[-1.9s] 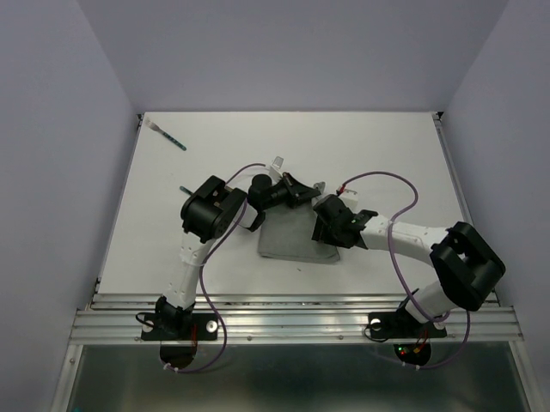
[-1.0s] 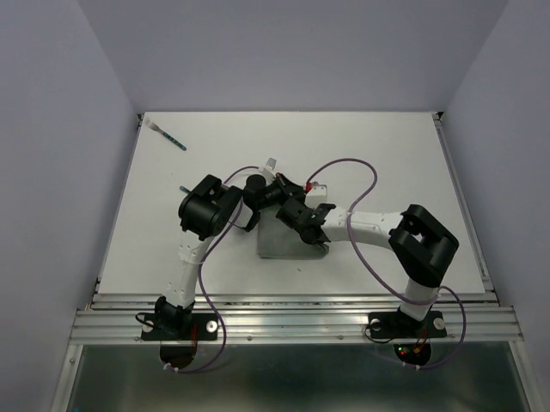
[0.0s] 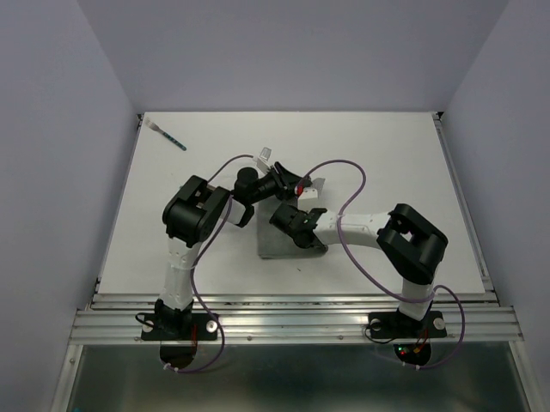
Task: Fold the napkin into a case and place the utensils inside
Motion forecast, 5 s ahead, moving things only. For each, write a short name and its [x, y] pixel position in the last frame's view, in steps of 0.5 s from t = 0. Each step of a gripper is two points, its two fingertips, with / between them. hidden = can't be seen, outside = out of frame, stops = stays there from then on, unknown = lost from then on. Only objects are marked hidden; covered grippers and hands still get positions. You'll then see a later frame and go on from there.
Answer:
robot's left gripper: [308, 185]/[310, 181] [299, 185]/[301, 182] [296, 192]/[299, 189] [293, 194]/[297, 191] [292, 185]/[296, 183] [287, 189]/[291, 188] [284, 195]/[288, 194] stops
robot's right gripper: [314, 234]/[314, 234] [314, 233]/[314, 233] [314, 234]/[314, 234] [307, 239]/[320, 238] [306, 235]/[331, 237] [328, 207]/[351, 216] [315, 190]/[332, 197] [314, 192]/[327, 198] [320, 197]/[325, 200] [323, 195]/[338, 204] [318, 196]/[327, 201]

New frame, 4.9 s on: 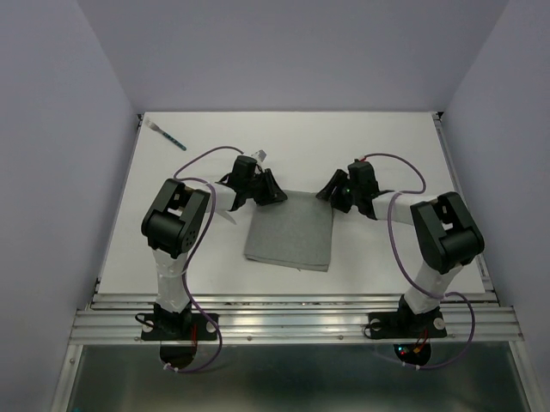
gray cloth napkin: [290, 230] [290, 231] [303, 235] [303, 236] [301, 236] [300, 235] [299, 234] stops
robot's left gripper: [283, 199]/[286, 197] [283, 200]/[287, 198] [292, 205]/[295, 203] [293, 206]/[297, 204] [293, 206]/[297, 204] [293, 206]/[297, 204] [288, 213]/[292, 211] [297, 227]/[310, 221] [309, 243]/[325, 235] [317, 240]/[329, 233] [322, 238]/[326, 236]
robot's right gripper: [318, 196]/[328, 202] [323, 199]/[324, 199] [320, 193]/[320, 193] [318, 195]/[318, 195] [313, 198]/[313, 198] [309, 198]/[309, 198] stops

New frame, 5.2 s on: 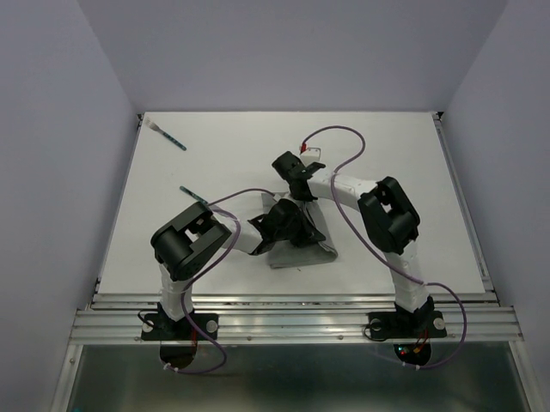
robot's left gripper: [324, 237]/[324, 237] [326, 240]/[326, 240] [327, 244]/[327, 244] [324, 248]/[324, 248] [322, 250]/[322, 250] [312, 248]/[312, 248] [302, 249]/[302, 249] stops
robot's right gripper: [307, 197]/[307, 197] [302, 203]/[317, 204] [304, 202]/[321, 204] [304, 210]/[326, 211] [321, 220]/[343, 224] [318, 226]/[334, 231] [316, 221]/[326, 224] [314, 207]/[318, 208] [320, 201]/[329, 204] [312, 198]/[318, 200] [307, 196]/[311, 198]

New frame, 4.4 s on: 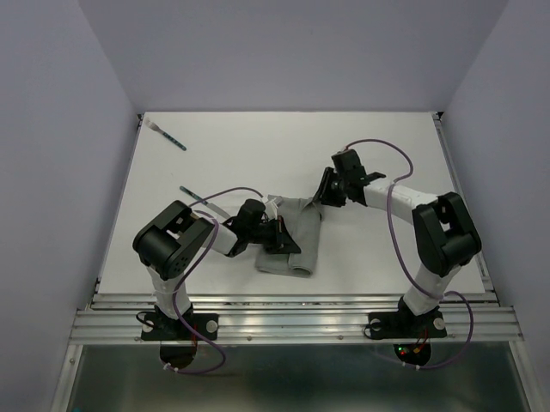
robot's left gripper: [300, 250]/[300, 250] [301, 250]/[301, 250] [302, 250]/[302, 250] [296, 245]/[299, 245] [298, 230]/[301, 230] [304, 224]/[304, 224] stops
robot's right gripper: [314, 199]/[320, 202] [308, 197]/[312, 199] [301, 200]/[306, 202] [299, 199]/[303, 201] [298, 198]/[302, 199] [298, 198]/[302, 199] [305, 196]/[313, 199] [306, 224]/[308, 225] [303, 240]/[304, 240] [301, 258]/[303, 259] [301, 257]/[302, 258]

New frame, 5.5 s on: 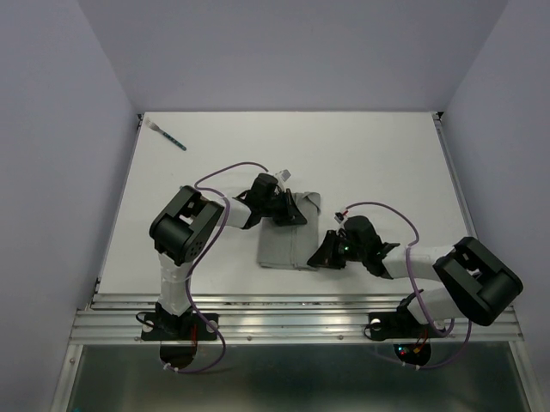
robot's left gripper: [305, 220]/[305, 220] [305, 220]/[305, 220] [300, 202]/[309, 199] [295, 194]/[317, 192] [297, 196]/[312, 196] [304, 195]/[304, 195] [303, 198]/[303, 198] [303, 198]/[303, 198] [303, 198]/[303, 198] [299, 199]/[303, 199] [297, 190]/[299, 190]
robot's right gripper: [307, 263]/[308, 263] [303, 263]/[304, 264] [303, 263]/[304, 263] [304, 263]/[305, 263] [306, 263]/[307, 263] [307, 263]/[308, 263] [316, 251]/[324, 253] [320, 204]/[320, 204] stops

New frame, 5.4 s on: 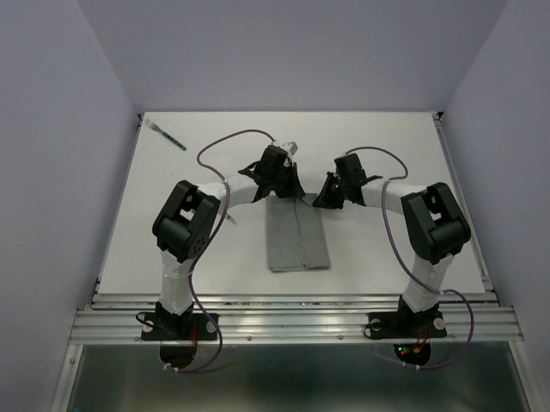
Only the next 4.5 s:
robot's left gripper: [304, 194]/[304, 194] [302, 199]/[302, 199] [303, 200]/[303, 200] [304, 198]/[304, 198] [305, 199]/[305, 199] [299, 198]/[305, 199] [265, 198]/[286, 196] [269, 210]/[278, 209] [277, 209]/[277, 209] [280, 207]/[280, 207]
robot's right gripper: [316, 204]/[316, 204] [317, 202]/[317, 202] [314, 188]/[314, 188] [316, 197]/[316, 197] [318, 192]/[318, 192] [315, 199]/[315, 199] [321, 204]/[321, 204] [321, 204]/[321, 204] [323, 205]/[323, 205] [315, 199]/[316, 200]

